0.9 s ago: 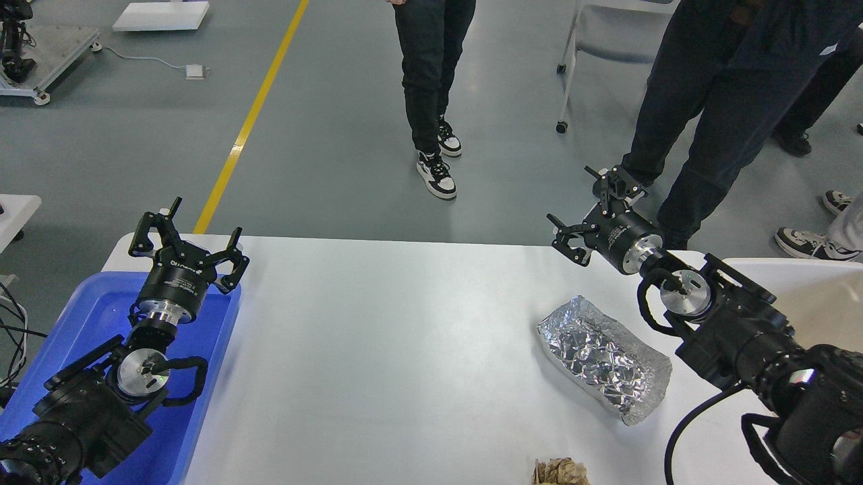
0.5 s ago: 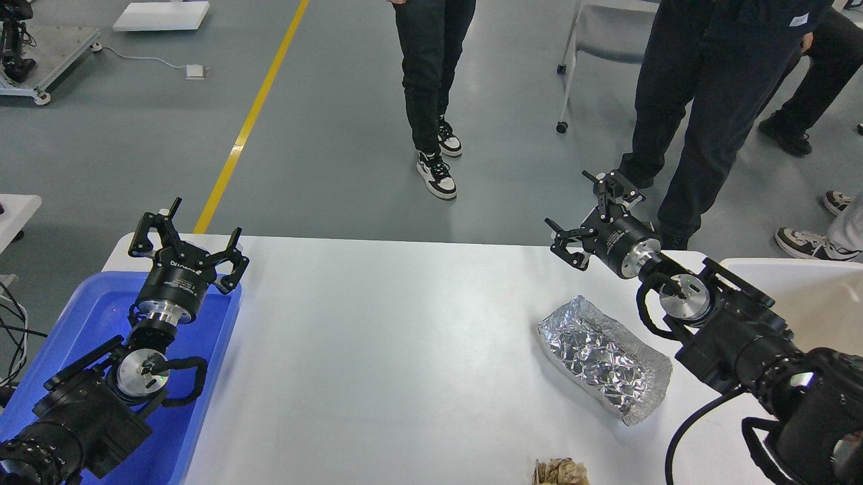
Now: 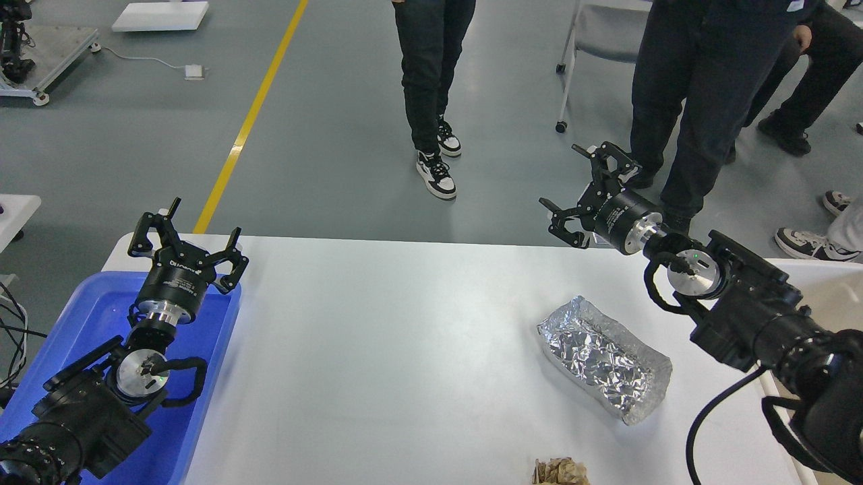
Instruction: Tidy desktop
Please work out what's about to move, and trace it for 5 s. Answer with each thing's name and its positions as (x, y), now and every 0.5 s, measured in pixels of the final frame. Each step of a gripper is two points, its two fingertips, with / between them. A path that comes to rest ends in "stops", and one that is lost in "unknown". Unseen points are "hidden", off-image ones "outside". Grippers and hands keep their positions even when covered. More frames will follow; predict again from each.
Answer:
crumpled silver foil bag: (604, 360) (604, 360) (604, 360) (604, 360) (604, 360) (604, 360) (619, 374) (631, 379) (655, 328) (691, 284) (777, 265)
robot's right gripper: (564, 130)/(537, 180) (514, 98)/(518, 153) (555, 207)/(597, 224) (613, 293)/(660, 290) (627, 338)/(672, 331) (634, 352)/(671, 346) (663, 357)/(663, 357) (661, 345)/(661, 345) (681, 303)/(681, 303) (721, 255)/(721, 255) (809, 241)/(809, 241)

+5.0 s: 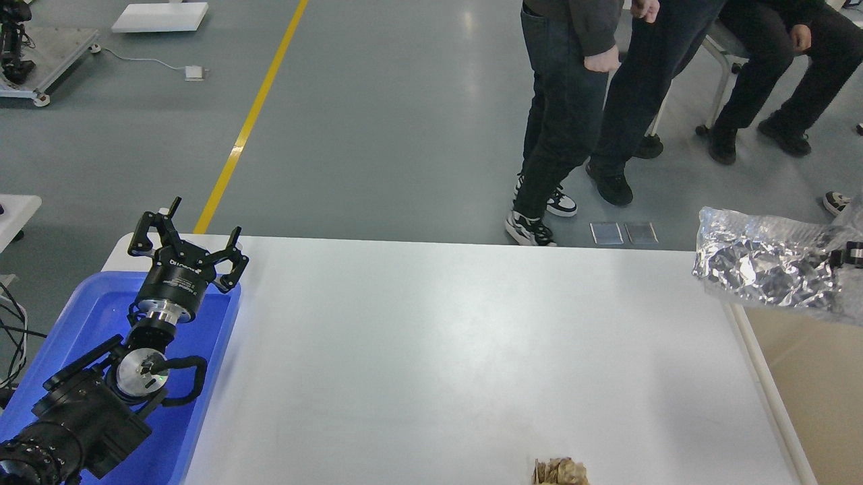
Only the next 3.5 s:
crumpled silver foil bag: (781, 264) (839, 271) (855, 289) (858, 324) (860, 356) hidden hidden hidden
robot's right gripper: (815, 241)/(815, 241) outside outside outside outside outside outside (730, 102)/(689, 150)

